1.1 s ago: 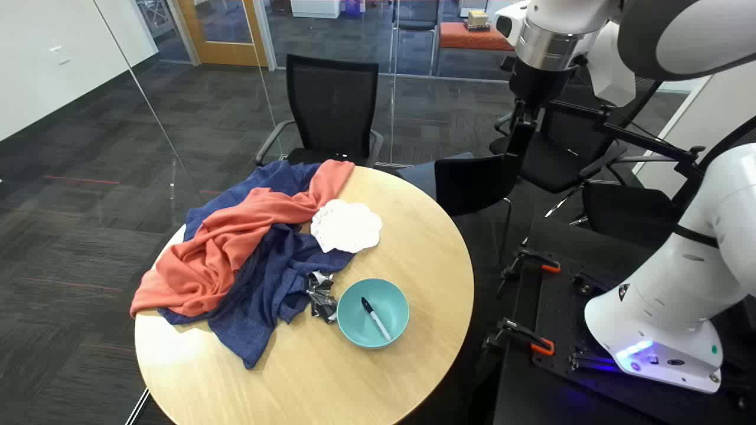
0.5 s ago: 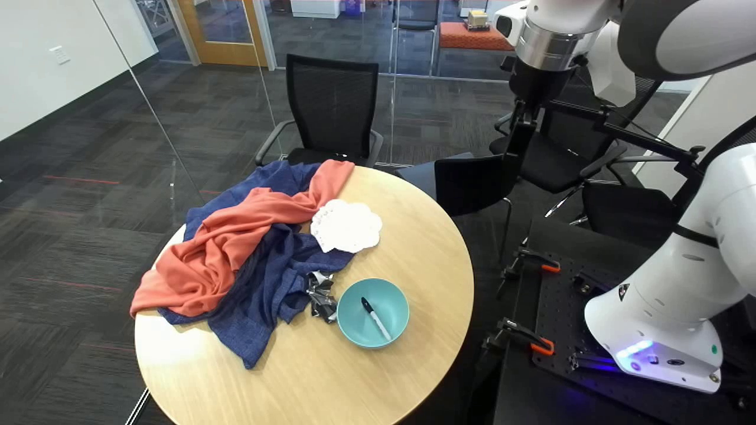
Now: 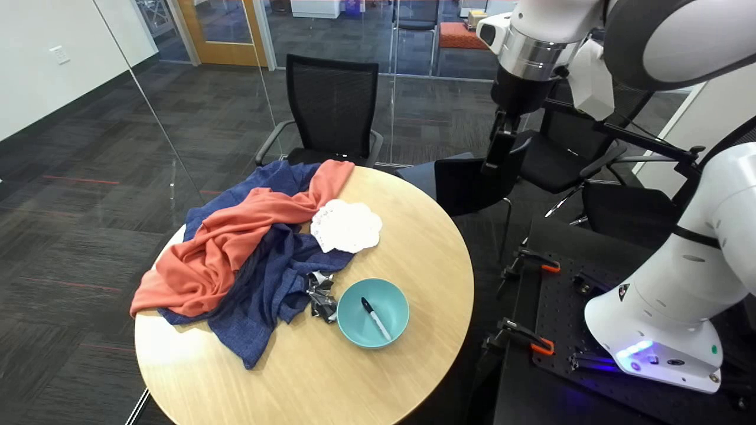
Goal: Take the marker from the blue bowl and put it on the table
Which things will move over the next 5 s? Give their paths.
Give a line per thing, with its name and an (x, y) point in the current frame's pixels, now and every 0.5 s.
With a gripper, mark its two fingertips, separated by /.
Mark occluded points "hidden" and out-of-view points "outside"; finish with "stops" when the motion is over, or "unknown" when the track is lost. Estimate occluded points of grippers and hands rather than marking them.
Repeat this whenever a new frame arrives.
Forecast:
gripper: (493, 136)/(487, 169) (452, 181)/(436, 211) (428, 222)/(403, 249) (428, 222)/(403, 248) (422, 229)/(397, 255) (406, 248)/(380, 273) (394, 271)/(367, 296) (390, 282)/(363, 306) (386, 293)/(360, 316) (389, 299)/(364, 322) (390, 305)/(365, 327)

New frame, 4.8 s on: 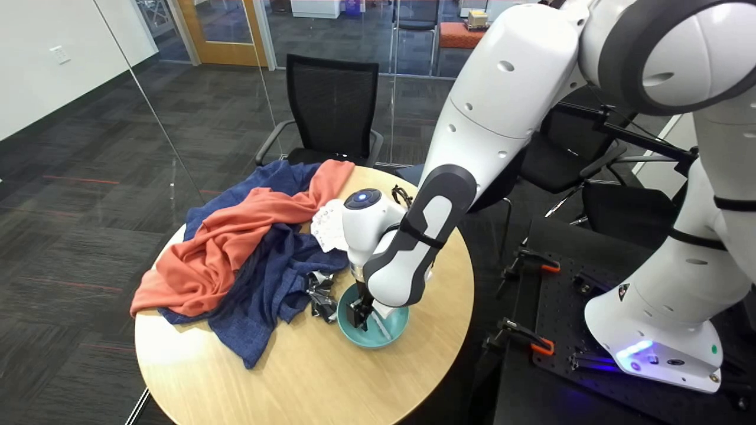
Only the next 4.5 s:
black-capped marker: (376, 319) (376, 319) (379, 318) (376, 309) (390, 279) (401, 232) (412, 228) (413, 232) (407, 238) (404, 242)
gripper: (390, 303)/(365, 326) (387, 311)/(369, 328) (381, 318)/(377, 322) (378, 310)/(374, 313) (392, 281)/(388, 285) (404, 233)/(400, 236) (417, 230)/(413, 233) (417, 232)/(413, 234) (411, 235)/(407, 236) (413, 234)/(398, 240)

